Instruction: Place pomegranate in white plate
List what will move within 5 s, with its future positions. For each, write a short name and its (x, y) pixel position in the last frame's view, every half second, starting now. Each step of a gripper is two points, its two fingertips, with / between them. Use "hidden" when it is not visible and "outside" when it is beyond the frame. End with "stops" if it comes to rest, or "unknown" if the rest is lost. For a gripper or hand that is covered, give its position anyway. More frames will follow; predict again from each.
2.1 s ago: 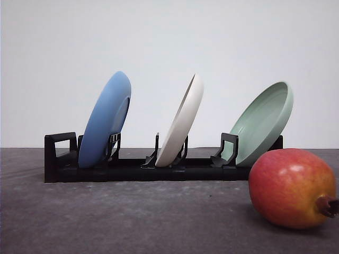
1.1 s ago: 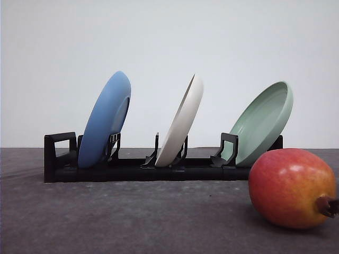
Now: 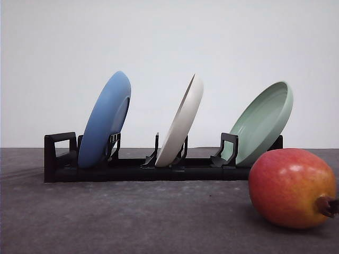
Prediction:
white plate: (180, 121) (180, 121) (180, 121) (181, 122) (179, 116) (180, 52) (146, 44) (117, 90) (103, 177) (96, 213) (99, 216)
robot's left gripper: outside (182, 50)/(208, 24) (195, 104)/(223, 90) (212, 103)/(212, 103) (211, 100)/(211, 100) (213, 8)/(213, 8) outside (162, 93)/(162, 93) (146, 210)/(146, 210) (164, 248)/outside (144, 203)/(188, 252)

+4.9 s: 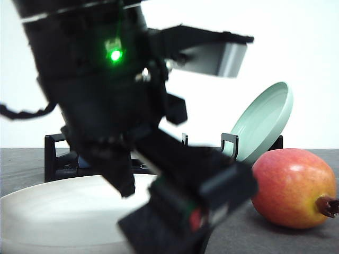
red pomegranate: (293, 188) (293, 188) (293, 188) (293, 188) (277, 180) (184, 137) (118, 161) (121, 189) (111, 188) stops
robot's left gripper: (141, 219)/outside (139, 88)/(187, 87) outside outside outside outside outside outside outside outside outside
robot's right gripper: outside outside (267, 85)/(310, 111) (256, 174)/(306, 187) (257, 212)/(293, 221) (162, 126)/(193, 142) (75, 183)/(118, 194) (71, 215)/(121, 223) (54, 206)/(128, 219) (145, 55)/(206, 79) outside

